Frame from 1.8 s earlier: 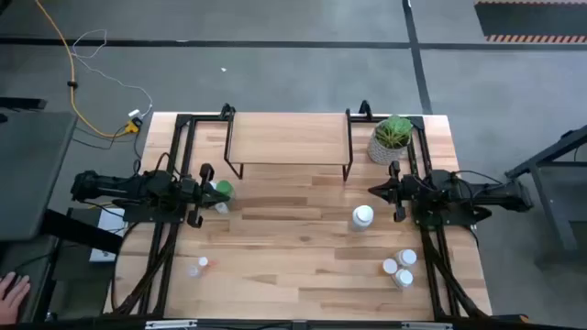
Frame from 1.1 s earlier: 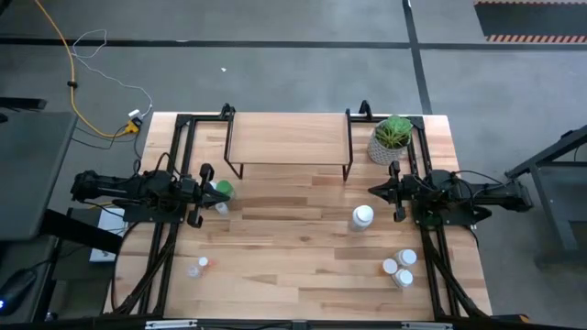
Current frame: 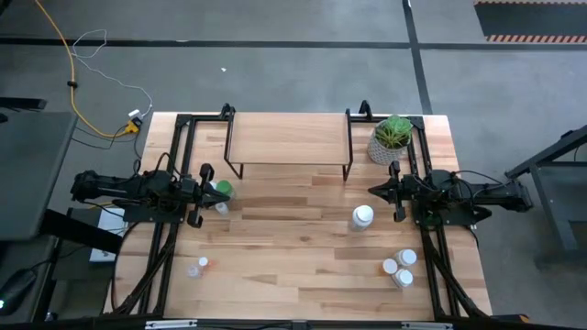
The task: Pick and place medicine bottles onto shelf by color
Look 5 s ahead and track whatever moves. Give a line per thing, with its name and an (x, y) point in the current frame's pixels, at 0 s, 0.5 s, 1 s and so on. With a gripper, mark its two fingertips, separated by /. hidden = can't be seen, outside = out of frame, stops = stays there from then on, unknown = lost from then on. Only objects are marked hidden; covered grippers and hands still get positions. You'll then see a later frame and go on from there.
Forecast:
robot's left gripper: (230, 199)/(230, 199) (230, 199)/(230, 199) (230, 199)/(230, 199) (230, 199)/(230, 199) (230, 199)/(230, 199) (228, 192)/(228, 193) (226, 176)/(222, 193) (242, 173)/(240, 191) (217, 188)/(225, 201) (219, 182)/(228, 194) (220, 180)/(229, 193)

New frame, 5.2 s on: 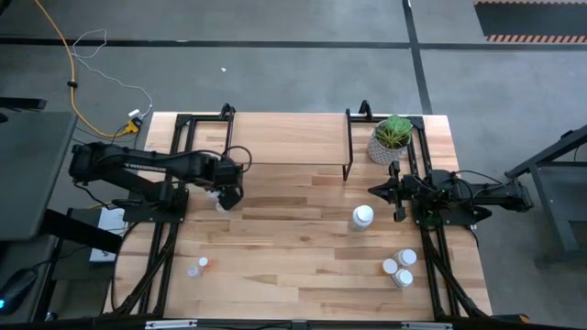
green-capped bottle: hidden hidden hidden hidden (250, 170) (246, 148) (241, 125) (241, 116) stops
robot's left gripper: (221, 178)/(230, 191) (221, 182)/(229, 195) (222, 184)/(228, 193) (231, 189)/(236, 198) (239, 151)/(245, 160) (239, 113)/(247, 122) (233, 109)/(242, 116) stops

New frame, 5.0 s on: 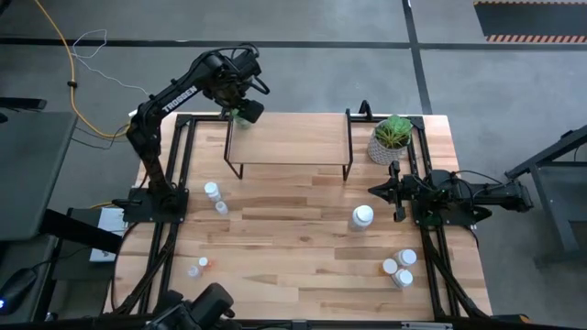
robot's left gripper: (234, 110)/(244, 116) (239, 110)/(248, 116) (239, 108)/(252, 116) (242, 100)/(256, 108) (272, 91)/(283, 105) (268, 152)/(271, 172) (253, 180)/(251, 202) stops
robot's right gripper: (367, 190)/(367, 190) (367, 190)/(367, 190) (367, 190)/(367, 190) (367, 190)/(367, 190) (367, 190)/(367, 190) (367, 190)/(367, 190) (367, 190)/(367, 190) (373, 182)/(373, 182) (376, 176)/(376, 176) (370, 183)/(367, 170) (367, 201)/(375, 191)

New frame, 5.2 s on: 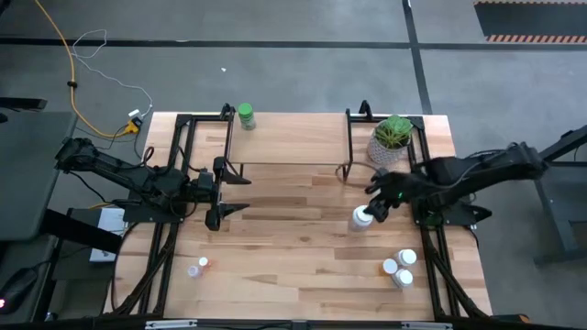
large white bottle: (361, 218) (361, 218) hidden hidden hidden (326, 140) (337, 120) (339, 117) stops
robot's right gripper: (363, 212)/(373, 201) (361, 214)/(375, 201) (356, 220)/(371, 209) (356, 220)/(368, 210) (345, 222)/(352, 211) (332, 138)/(342, 129) (334, 116)/(345, 110) (334, 113)/(351, 106) (336, 111)/(352, 102) (350, 116)/(366, 104) (375, 157)/(388, 145)

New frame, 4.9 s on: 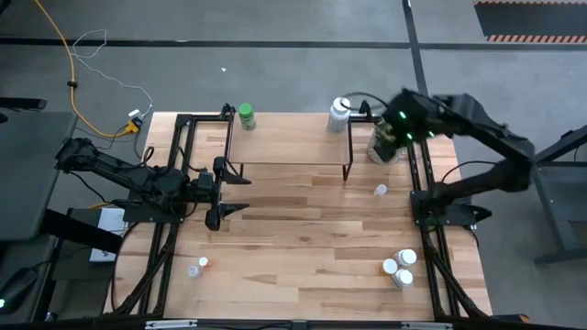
robot's left gripper: (251, 183)/(249, 205) (251, 183)/(249, 205) (251, 183)/(249, 204) (251, 182)/(249, 204) (253, 184)/(251, 205) (254, 188)/(252, 208) (223, 197)/(228, 214) (220, 198)/(220, 216) (221, 200)/(221, 214) (222, 204)/(222, 211) (228, 204)/(228, 212)
robot's right gripper: (374, 149)/(388, 136) (366, 175)/(371, 160) (359, 184)/(360, 165) (357, 183)/(359, 165) (358, 185)/(360, 166) (351, 204)/(351, 185) (346, 199)/(348, 180) stops

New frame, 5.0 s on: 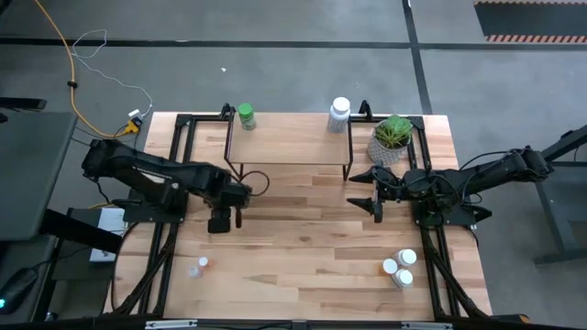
robot's left gripper: (228, 204)/(228, 212) (246, 151)/(247, 159) (241, 133)/(244, 140) (242, 131)/(245, 137) (242, 128)/(247, 138) (242, 111)/(250, 125) (259, 134)/(262, 150) (251, 174)/(250, 191) stops
robot's right gripper: (346, 199)/(348, 180) (346, 199)/(348, 180) (346, 199)/(348, 180) (346, 199)/(348, 180) (346, 199)/(348, 180) (346, 199)/(348, 180) (346, 199)/(348, 180) (346, 199)/(348, 180) (349, 194)/(354, 179) (377, 193)/(394, 184) (374, 190)/(387, 186)

